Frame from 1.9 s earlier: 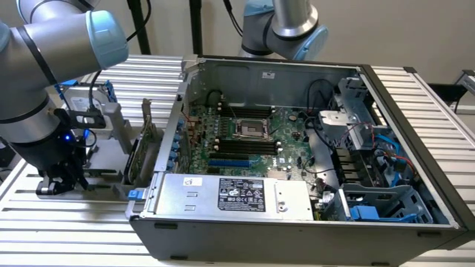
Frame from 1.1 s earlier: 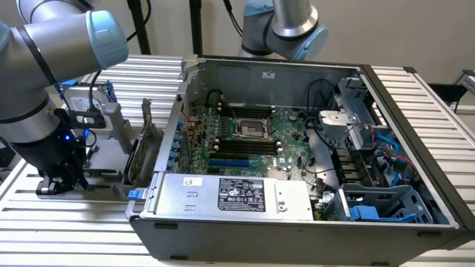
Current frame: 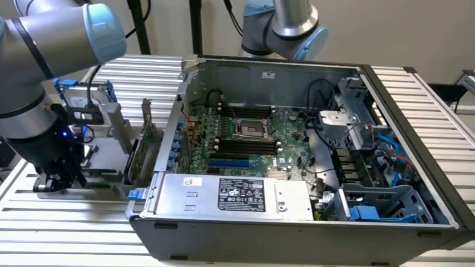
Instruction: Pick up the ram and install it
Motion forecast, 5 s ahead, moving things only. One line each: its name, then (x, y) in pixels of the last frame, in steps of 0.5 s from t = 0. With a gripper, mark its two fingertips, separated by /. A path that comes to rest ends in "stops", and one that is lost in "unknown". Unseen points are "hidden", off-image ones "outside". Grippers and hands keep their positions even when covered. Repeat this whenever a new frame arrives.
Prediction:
green RAM stick: (76, 185) (70, 179) (65, 172) (62, 165) (62, 158) (66, 149) (71, 140) (78, 131) (88, 124) (100, 119) (115, 118)
gripper: (80, 184)/(79, 186) (75, 178)/(74, 180) (70, 172)/(70, 173) (66, 164)/(65, 166) (65, 157)/(64, 158) (69, 148)/(68, 150) (74, 139)/(74, 140) (81, 129)/(80, 130) (93, 121)/(92, 123) (107, 116)/(106, 118) (122, 115)/(121, 117)

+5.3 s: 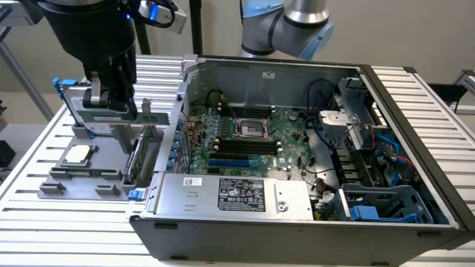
green RAM stick: (123, 117) (138, 117) (153, 116) (168, 116) (183, 117) (197, 117) (212, 117) (227, 117) (239, 116) (246, 114) (248, 111)
gripper: (131, 115)/(130, 116) (145, 115)/(145, 116) (160, 114)/(160, 116) (175, 114)/(175, 116) (189, 115)/(189, 116) (204, 115)/(204, 117) (219, 115)/(219, 117) (233, 116)/(234, 117) (248, 116)/(248, 117) (254, 112)/(254, 113) (255, 110)/(255, 111)

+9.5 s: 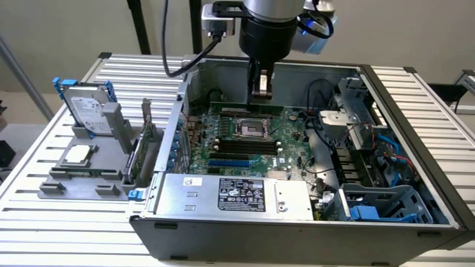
green RAM stick: (246, 109) (248, 111) (250, 113) (251, 116) (252, 118) (252, 119) (251, 122) (251, 124) (251, 127) (250, 130) (250, 132)
gripper: (252, 107)/(252, 109) (252, 110)/(252, 112) (255, 113)/(255, 114) (256, 115)/(257, 116) (256, 116)/(256, 117) (256, 118)/(256, 119) (255, 120)/(256, 122) (255, 123)/(255, 124) (255, 125)/(255, 126) (255, 128)/(255, 130) (254, 131)/(255, 133)

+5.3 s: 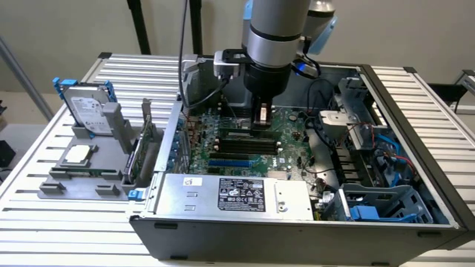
green RAM stick: (249, 134) (249, 136) (249, 138) (249, 139) (249, 141) (249, 142) stops
gripper: (254, 133)/(254, 134) (254, 136)/(254, 137) (253, 137)/(253, 138) (253, 139)/(253, 140) (253, 141)/(253, 142) stops

